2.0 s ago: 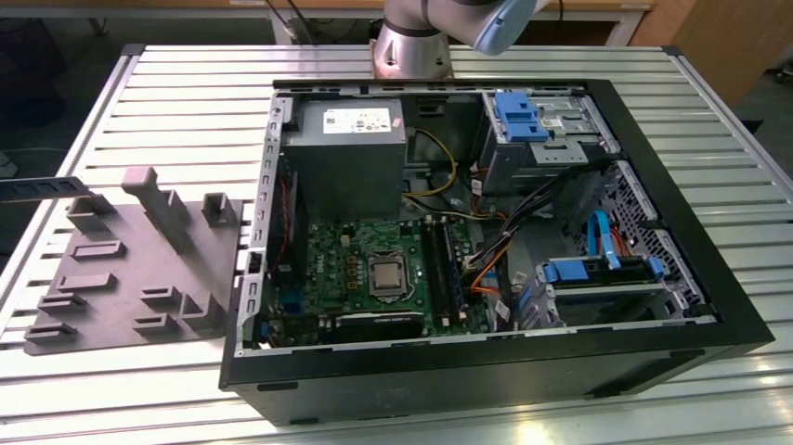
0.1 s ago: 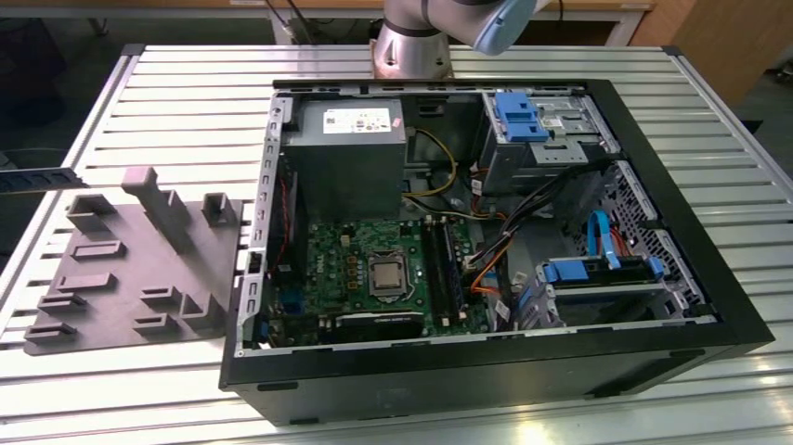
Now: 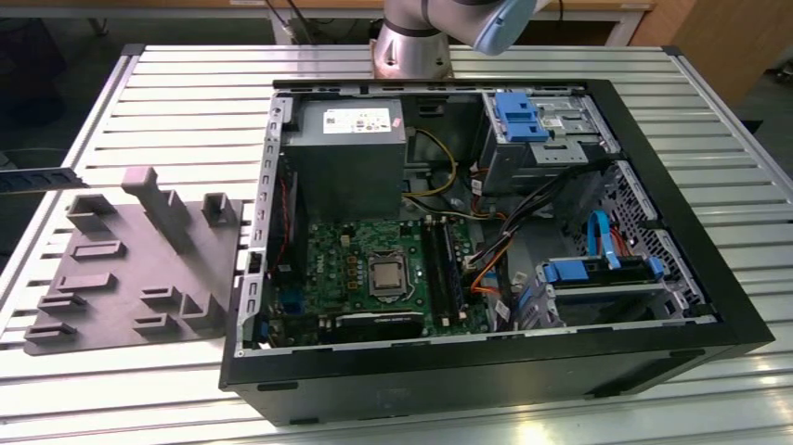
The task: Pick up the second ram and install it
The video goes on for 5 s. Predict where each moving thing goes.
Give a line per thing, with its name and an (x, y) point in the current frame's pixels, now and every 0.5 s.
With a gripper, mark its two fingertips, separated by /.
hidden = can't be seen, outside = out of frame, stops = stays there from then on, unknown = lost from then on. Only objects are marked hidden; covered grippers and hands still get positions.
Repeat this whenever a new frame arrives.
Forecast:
RAM stick: (0, 182) (1, 182) (3, 181) (5, 180) (8, 180) (12, 180) (18, 180) (23, 180) (28, 180) (34, 180) (39, 180)
gripper: outside outside outside outside outside outside outside outside (1, 187)/outside (7, 187)/(7, 188) (13, 186)/(13, 188)

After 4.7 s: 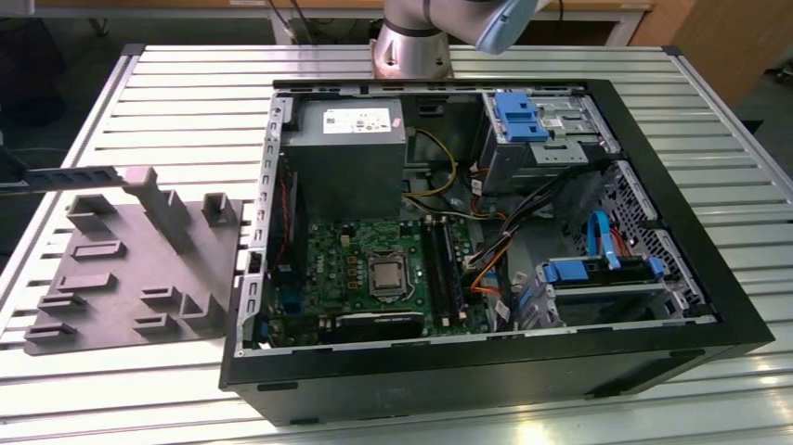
RAM stick: (36, 180) (41, 180) (48, 180) (55, 179) (60, 179) (65, 179) (69, 179) (73, 179) (77, 179) (82, 179) (87, 179)
gripper: (10, 186)/(9, 188) (16, 186)/(15, 188) (23, 186)/(22, 188) (29, 186)/(29, 188) (36, 185)/(35, 187) (41, 185)/(40, 187) (45, 185)/(44, 187) (48, 185)/(48, 187) (52, 185)/(52, 187) (58, 184)/(58, 186) (65, 184)/(64, 186)

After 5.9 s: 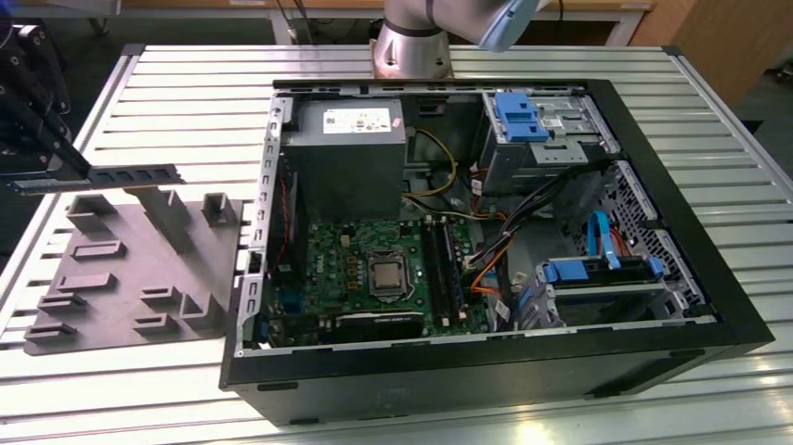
RAM stick: (97, 178) (101, 178) (105, 178) (109, 178) (114, 178) (118, 178) (121, 177) (124, 177) (128, 177) (131, 177) (135, 177)
gripper: (74, 184)/(74, 186) (79, 184)/(79, 185) (84, 183)/(84, 185) (89, 183)/(89, 185) (93, 183)/(92, 185) (96, 183)/(95, 185) (100, 183)/(100, 184) (103, 183)/(103, 184) (107, 182)/(107, 184) (111, 182)/(110, 184) (114, 182)/(114, 184)

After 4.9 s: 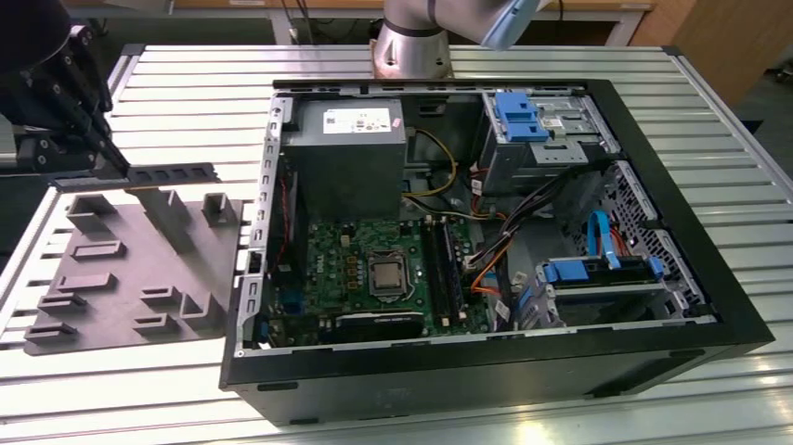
RAM stick: (134, 177) (138, 177) (141, 177) (145, 176) (149, 176) (155, 176) (160, 176) (165, 175) (170, 175) (175, 175) (180, 174)
gripper: (114, 182)/(113, 184) (118, 182)/(117, 184) (121, 182)/(121, 184) (125, 182)/(125, 183) (130, 181)/(130, 183) (135, 181)/(135, 183) (141, 181)/(140, 183) (146, 181)/(145, 182) (152, 180)/(151, 182) (157, 180)/(156, 182) (163, 180)/(162, 182)

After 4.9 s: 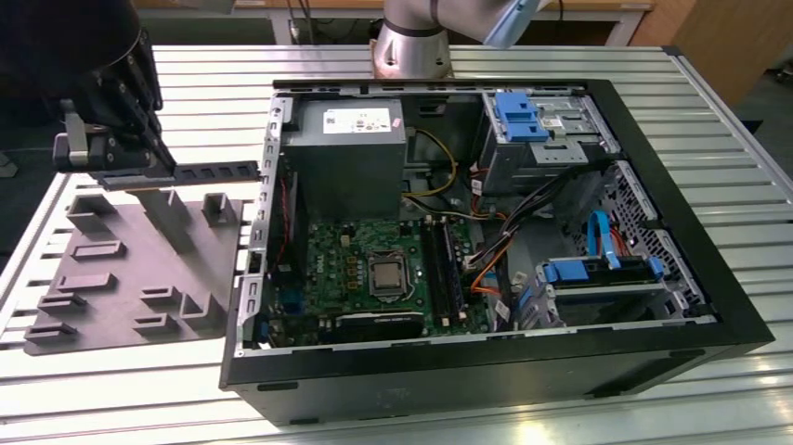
RAM stick: (178, 174) (186, 174) (192, 174) (197, 174) (203, 174) (208, 174) (216, 173) (224, 173) (231, 173) (238, 173) (243, 173)
gripper: (162, 180)/(161, 182) (167, 180)/(167, 181) (173, 179)/(172, 181) (179, 179)/(178, 181) (184, 179)/(184, 181) (191, 179)/(191, 180) (199, 178)/(199, 180) (207, 178)/(206, 180) (214, 178)/(214, 179) (221, 177)/(221, 179) (228, 177)/(228, 179)

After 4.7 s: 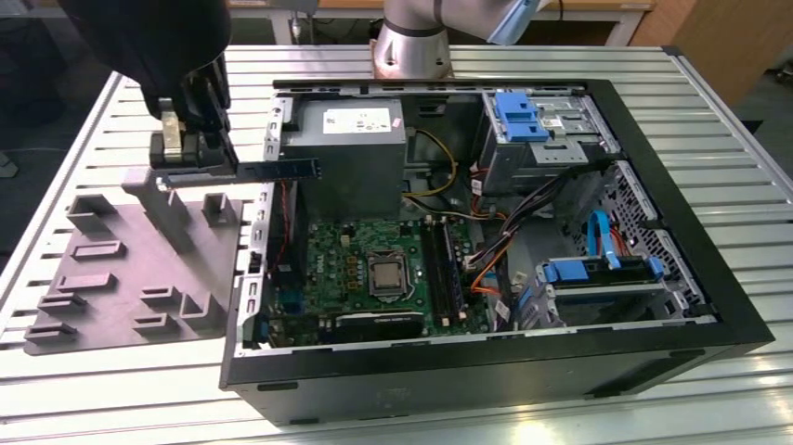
RAM stick: (240, 173) (245, 173) (252, 172) (257, 172) (263, 172) (269, 171) (275, 171) (281, 171) (287, 171) (294, 171) (300, 171)
gripper: (224, 177)/(224, 179) (230, 177)/(230, 179) (236, 177)/(236, 179) (242, 176)/(242, 178) (248, 176)/(248, 178) (254, 176)/(254, 178) (260, 176)/(260, 177) (268, 175)/(268, 177) (275, 175)/(275, 177) (281, 175)/(281, 177) (287, 175)/(287, 176)

